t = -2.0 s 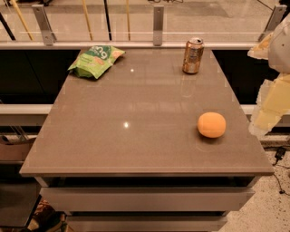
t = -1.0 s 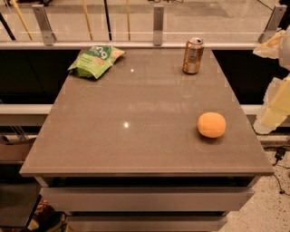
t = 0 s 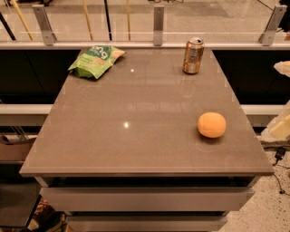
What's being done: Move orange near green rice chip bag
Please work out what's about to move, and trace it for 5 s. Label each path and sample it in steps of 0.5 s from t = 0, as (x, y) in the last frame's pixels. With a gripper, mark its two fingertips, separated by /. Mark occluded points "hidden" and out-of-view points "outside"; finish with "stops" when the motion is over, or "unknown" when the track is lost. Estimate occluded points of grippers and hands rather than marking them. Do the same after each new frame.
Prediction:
orange fruit: (212, 125) (212, 125) (212, 125) (212, 125) (212, 125) (212, 125) (212, 125) (212, 125) (212, 125) (211, 123) (209, 118)
robot gripper: (264, 138)/(275, 66) (251, 142)/(269, 77) (241, 148)/(256, 89) (234, 153)/(247, 97) (228, 154)/(241, 101) (222, 151)/(236, 100) (217, 148)/(230, 99) (214, 148)/(224, 100) (208, 145)/(214, 106) (205, 138)/(210, 111) (202, 131)/(207, 108)

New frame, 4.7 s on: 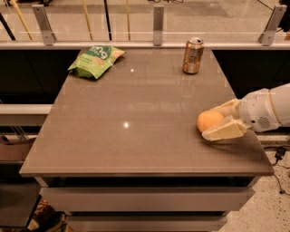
orange fruit: (211, 123) (208, 115) (205, 108) (198, 98) (186, 81) (173, 65) (161, 54) (150, 50) (144, 53) (135, 60) (126, 65)
robot gripper: (204, 135)/(209, 112) (201, 129)/(206, 105) (198, 122)/(203, 98) (191, 111)/(197, 88) (178, 94)/(185, 72) (164, 77)/(173, 56) (152, 66)/(161, 47) (142, 62)/(151, 44) (137, 65)/(145, 48) (129, 71)/(136, 54) (120, 77)/(127, 60)

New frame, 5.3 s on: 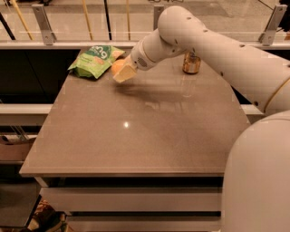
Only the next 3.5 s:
orange fruit: (120, 68) (114, 68) (107, 67) (109, 68) (111, 70) stops
robot gripper: (115, 79)/(122, 63) (109, 79)/(116, 63) (103, 77)/(110, 61) (103, 79)/(110, 63) (106, 80)/(112, 64) (105, 81)/(112, 65) (105, 81)/(112, 64) (103, 90)/(114, 56)

